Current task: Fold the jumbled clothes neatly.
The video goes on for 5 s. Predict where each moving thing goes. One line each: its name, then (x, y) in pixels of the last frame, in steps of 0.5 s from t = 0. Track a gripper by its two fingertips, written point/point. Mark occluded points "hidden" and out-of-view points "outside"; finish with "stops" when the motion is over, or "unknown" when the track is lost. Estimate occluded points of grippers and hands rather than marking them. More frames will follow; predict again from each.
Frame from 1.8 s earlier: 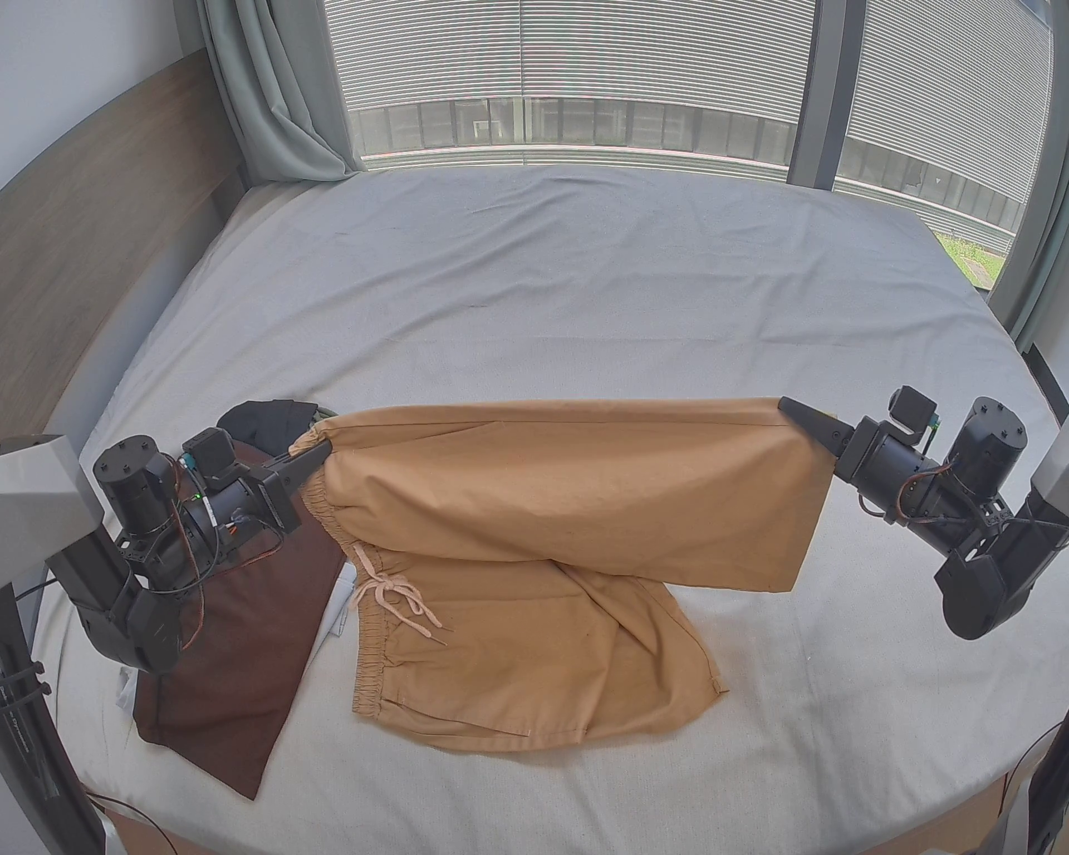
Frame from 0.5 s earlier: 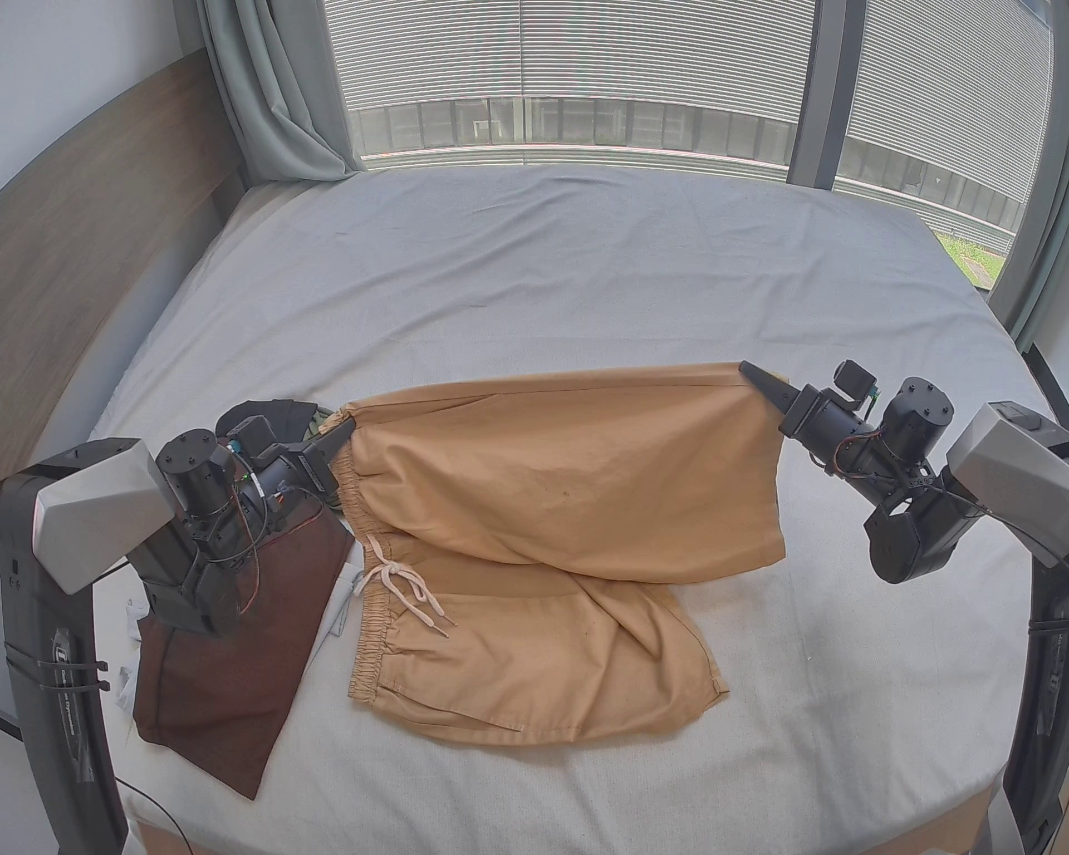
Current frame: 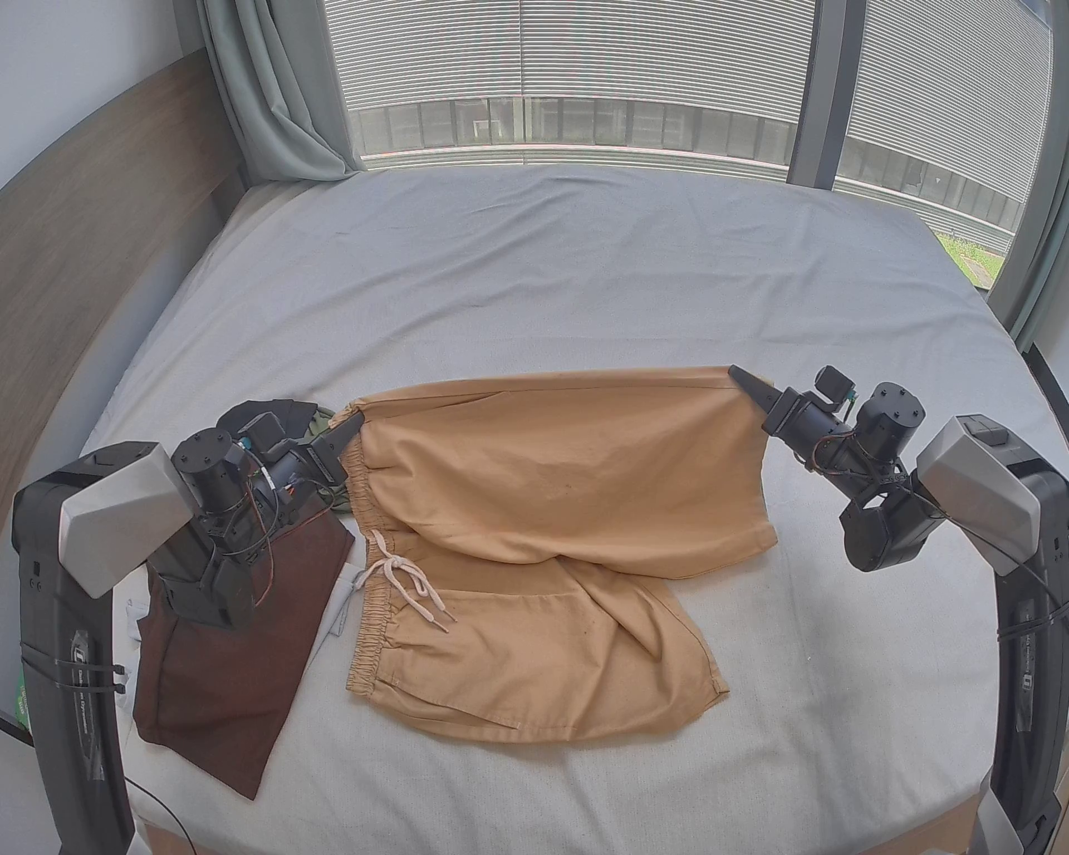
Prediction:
tan drawstring shorts: (550, 546) (550, 553) (552, 566) stops
robot's left gripper: (356, 419)/(359, 418) (361, 420)/(363, 419) (344, 424)/(385, 411) (339, 437)/(380, 423) (333, 435)/(373, 422) (318, 448)/(355, 437) (310, 452)/(352, 458) (311, 469)/(352, 492) (313, 495)/(352, 521) (313, 523)/(351, 546) (320, 547)/(359, 570)
robot's right gripper: (736, 368)/(737, 368) (723, 377)/(724, 377) (718, 367)/(729, 371) (707, 371)/(735, 385) (719, 378)/(747, 392) (720, 396)/(749, 411) (737, 400)/(763, 411) (743, 416)/(769, 423) (733, 447)/(761, 450) (715, 493)/(749, 489) (708, 530)/(745, 525)

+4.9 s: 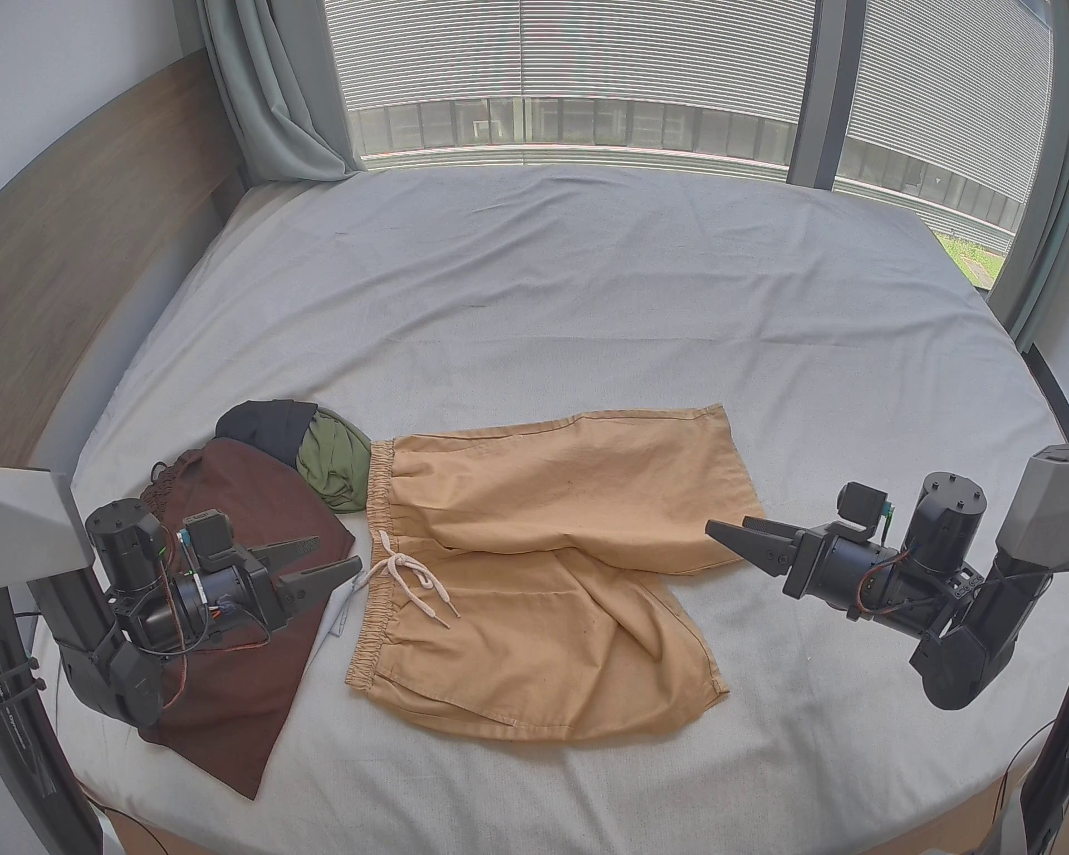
robot's left gripper: (318, 543)/(357, 564) (326, 564)/(365, 587) (329, 576)/(369, 598) (331, 582)/(371, 606) stops
robot's right gripper: (710, 523)/(746, 518) (705, 550)/(742, 546) (700, 577)/(738, 575) (703, 618)/(744, 614) (702, 656)/(743, 651) (693, 688)/(735, 678) (684, 695)/(723, 684) (710, 682)/(712, 682) (746, 632)/(748, 631) (748, 587)/(750, 587) (756, 542)/(758, 541)

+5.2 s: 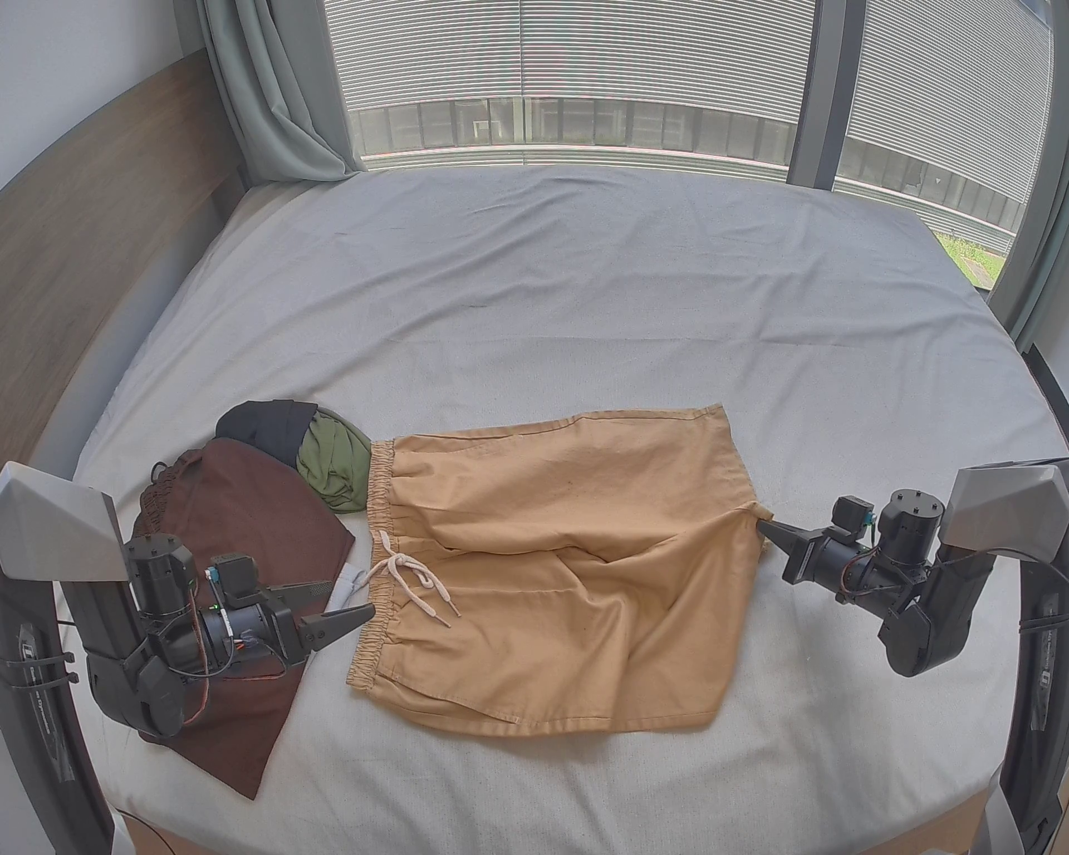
robot's left gripper: (331, 586)/(371, 610) (332, 587)/(371, 611) (332, 587)/(371, 610) (331, 586)/(371, 609) (331, 585)/(371, 609) (331, 584)/(371, 608) (332, 584)/(371, 607) (332, 584)/(371, 607) (335, 592)/(372, 616) (337, 626)/(372, 648) (341, 645)/(376, 668)
robot's right gripper: (760, 520)/(763, 520) (757, 508)/(762, 507) (738, 551)/(780, 542) (732, 595)/(772, 586) (703, 613)/(741, 611) (685, 623)/(718, 625) (712, 613)/(734, 610) (753, 591)/(775, 584) (754, 616)/(780, 599) stops

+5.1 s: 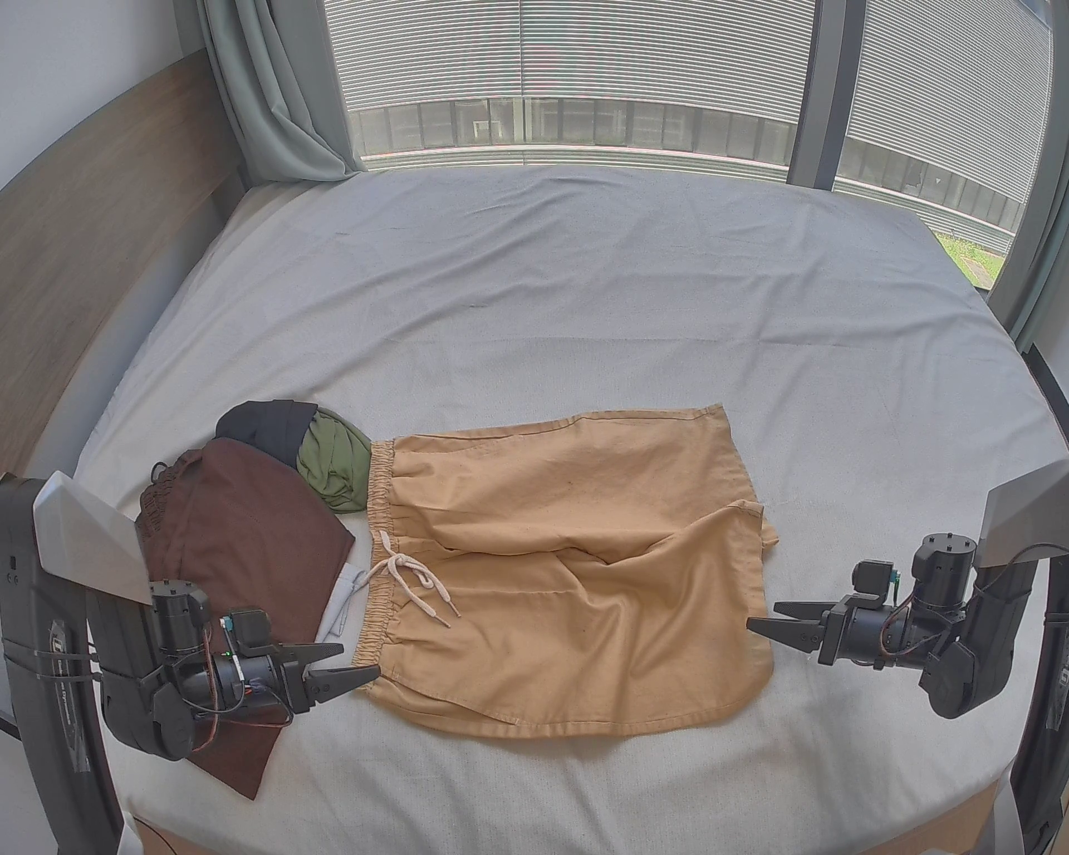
robot's left gripper: (342, 649)/(377, 671) (350, 669)/(384, 685) (360, 672)/(390, 682) (377, 678)/(380, 679) stops
robot's right gripper: (750, 620)/(777, 604) (749, 620)/(776, 604) (748, 620)/(775, 605) (747, 635)/(776, 614) (737, 667)/(767, 642) (726, 711)/(749, 678) (732, 717)/(751, 685) (743, 698)/(745, 696) (740, 698)/(753, 684) (737, 698)/(755, 680) (747, 691)/(749, 689)

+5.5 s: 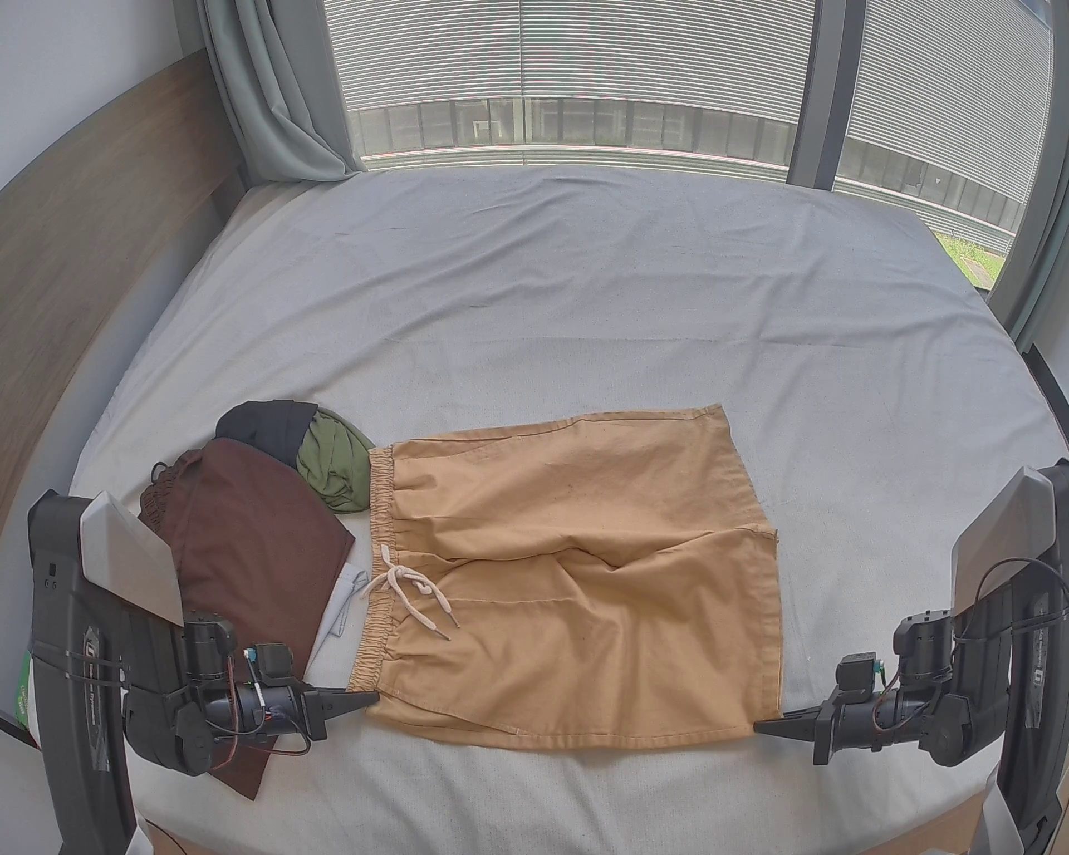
tan drawstring shorts: (573, 583) (573, 590) (571, 598) (571, 606) (570, 600) (569, 587) (570, 578) (572, 568) (573, 557) (575, 541) (578, 528)
robot's left gripper: (375, 697)/(377, 699) (368, 698)/(371, 699) (359, 712)/(362, 714) (356, 730)/(358, 732) (358, 709)/(360, 712) (356, 668)/(358, 670) (352, 646)/(354, 647) (351, 621)/(353, 622) (350, 607)/(352, 607) (345, 591)/(347, 591) (338, 564)/(341, 564)
robot's right gripper: (756, 723)/(758, 721) (761, 745)/(762, 743) (770, 746)/(772, 744) (773, 751)/(775, 749) (770, 705)/(772, 703) (771, 653)/(773, 651) (777, 638)/(778, 636) (787, 632)/(788, 630) (794, 626)/(795, 623) (802, 591)/(802, 589) (802, 541)/(804, 539)

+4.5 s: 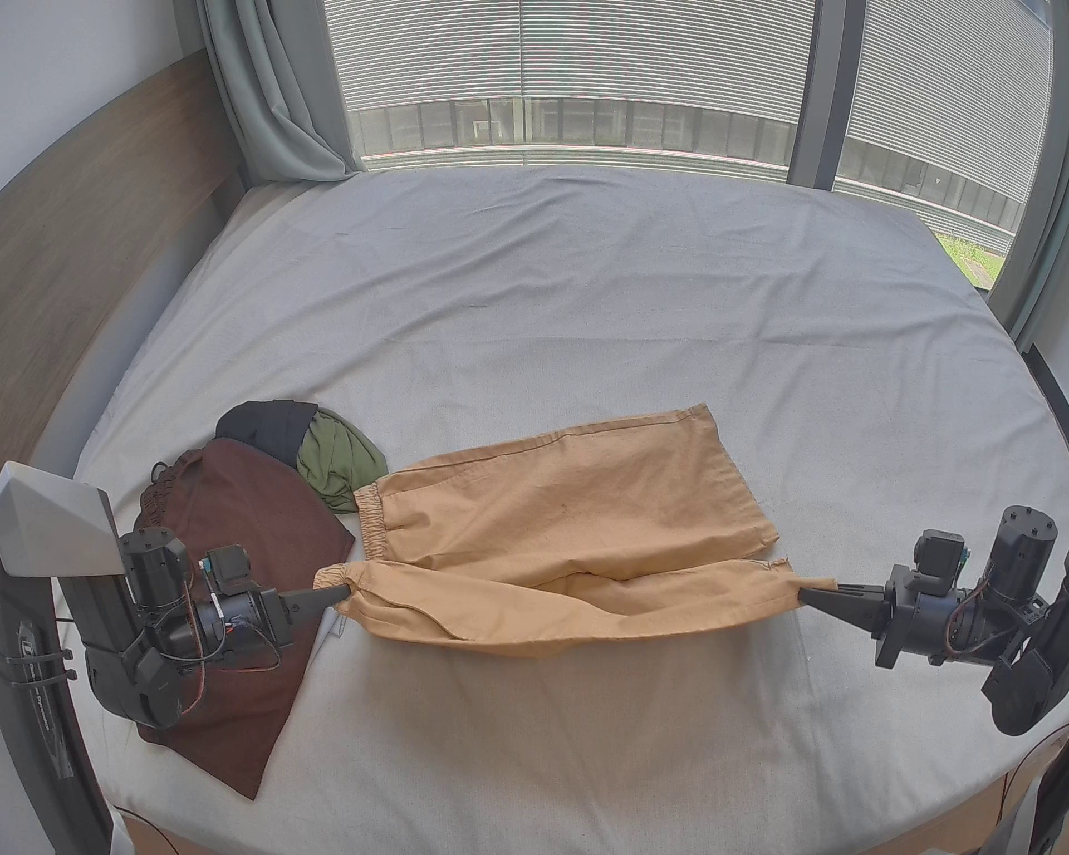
tan drawstring shorts: (575, 541) (578, 528) (578, 526) (580, 521) (583, 518) (579, 512) (578, 505) (581, 496) (581, 493) (574, 496) (564, 501)
robot's left gripper: (345, 591)/(347, 591) (338, 564)/(341, 564) (333, 544)/(335, 543) (334, 540)/(337, 539) (343, 527)/(346, 526) (350, 504)/(353, 502) (356, 494)/(359, 492) (364, 490)/(367, 487) (368, 487)/(371, 485) (366, 491)/(374, 484) (341, 481)/(376, 450)
robot's right gripper: (802, 591)/(802, 589) (802, 541)/(804, 539) (795, 561)/(796, 558) (795, 507)/(796, 506) (771, 446)/(773, 446) (752, 410)/(753, 410) (745, 392)/(746, 393) (729, 373)/(731, 373) (718, 370)/(720, 371) (709, 366)/(720, 370) (703, 378)/(732, 390)

